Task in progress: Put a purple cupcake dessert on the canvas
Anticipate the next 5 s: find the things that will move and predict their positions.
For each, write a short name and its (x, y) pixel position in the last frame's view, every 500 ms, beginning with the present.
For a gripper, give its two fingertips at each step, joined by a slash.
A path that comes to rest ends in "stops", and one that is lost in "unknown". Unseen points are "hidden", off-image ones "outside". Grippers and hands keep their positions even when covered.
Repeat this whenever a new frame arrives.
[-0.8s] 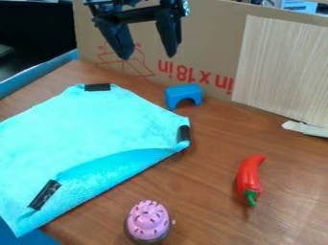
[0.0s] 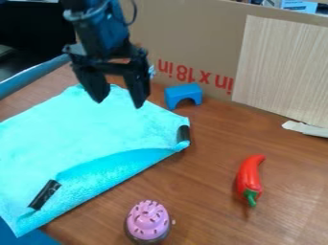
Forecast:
purple cupcake: (147, 223) (147, 223) (147, 223) (147, 223) (147, 223) (158, 224) (170, 223) (168, 213) (163, 196) (134, 116) (109, 77)
black robot gripper: (99, 102)/(139, 107) (89, 126)/(129, 134) (78, 150)/(119, 161) (67, 174)/(109, 188) (97, 205)/(144, 228) (125, 221)/(173, 243) (141, 219)/(185, 243) (144, 206)/(184, 230) (140, 193)/(178, 207) (112, 120)/(148, 119) (90, 84)/(122, 76)

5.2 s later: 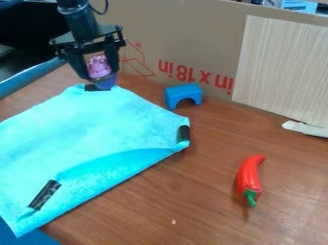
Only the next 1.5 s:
purple cupcake: (101, 72) (88, 82) (80, 91) (80, 98)
black robot gripper: (85, 79)/(115, 72) (72, 87)/(102, 85) (65, 92)/(96, 94) (66, 95)/(101, 97)

